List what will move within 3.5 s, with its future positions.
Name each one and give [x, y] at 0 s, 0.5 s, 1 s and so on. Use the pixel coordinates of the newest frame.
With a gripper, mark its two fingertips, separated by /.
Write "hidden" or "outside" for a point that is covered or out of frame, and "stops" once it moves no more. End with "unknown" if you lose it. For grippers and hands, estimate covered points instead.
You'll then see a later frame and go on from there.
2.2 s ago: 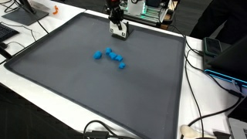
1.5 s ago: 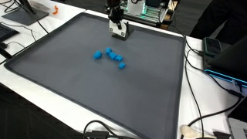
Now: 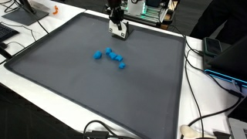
gripper: [121, 30]/[121, 30] [121, 30]/[121, 31] [122, 31]/[121, 31] [123, 30]/[120, 32] [122, 25]/[117, 30] [121, 18]/[116, 24] [121, 3]/[120, 9] outside/[123, 1]

